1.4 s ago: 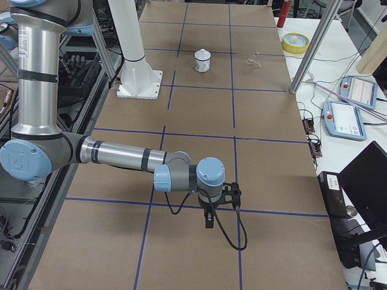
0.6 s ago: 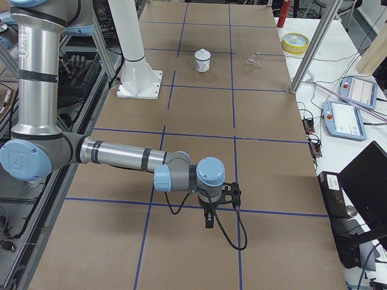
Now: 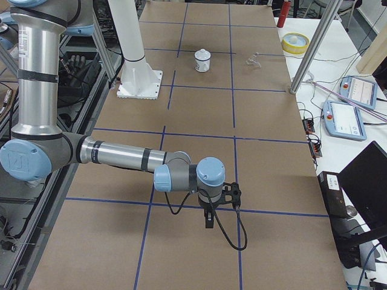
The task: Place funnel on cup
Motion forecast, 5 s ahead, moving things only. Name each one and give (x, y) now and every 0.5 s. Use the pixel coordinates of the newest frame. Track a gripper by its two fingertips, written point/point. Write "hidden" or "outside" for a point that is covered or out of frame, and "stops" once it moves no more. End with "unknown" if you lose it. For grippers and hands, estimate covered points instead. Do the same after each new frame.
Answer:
robot's left gripper: outside outside (229, 15)/(227, 19) (220, 31)/(219, 35) (211, 44)/(212, 50) (206, 49)/(207, 56) (204, 51)/(205, 57) stops

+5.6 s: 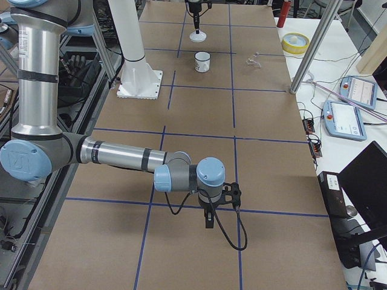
white lid with knob: (198, 36) (195, 43) (192, 49) (191, 53) stops
robot's left gripper: (198, 35)/(198, 38) (194, 34)/(194, 36) (193, 48)/(192, 50) (191, 52)/(190, 54) (191, 53)/(190, 55) (191, 54)/(191, 57) (193, 49)/(191, 55) (205, 38)/(205, 43) (221, 34)/(226, 34) (240, 46)/(248, 43) (249, 55)/(259, 51)

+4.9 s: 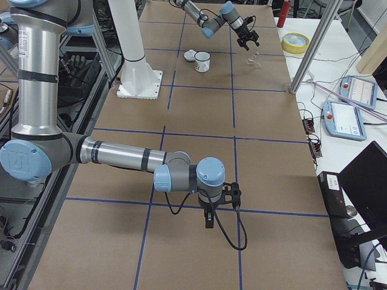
clear funnel: (254, 61) (254, 61) (254, 61) (254, 55) (253, 42) (252, 28) (229, 29) (207, 30) (204, 38) (202, 47) (201, 51)
robot's left gripper: (248, 53)/(257, 49) (251, 58)/(260, 54) (254, 58)/(261, 56) (258, 57)/(258, 57) (263, 46)/(263, 45) (257, 24)/(257, 24) (233, 24)/(233, 24) (212, 35)/(212, 36) (209, 47)/(210, 47) (205, 57)/(205, 58) (203, 62)/(203, 63)

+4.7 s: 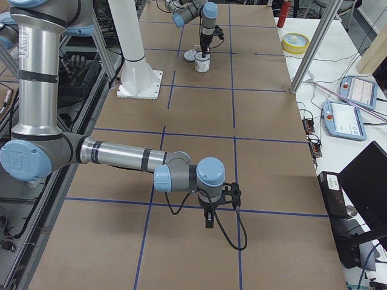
robot's left gripper: (203, 60)/(203, 60) (205, 63)/(205, 64) (205, 63)/(205, 64) (204, 56)/(207, 62) (216, 32)/(217, 39) (227, 5)/(224, 12) outside outside stops

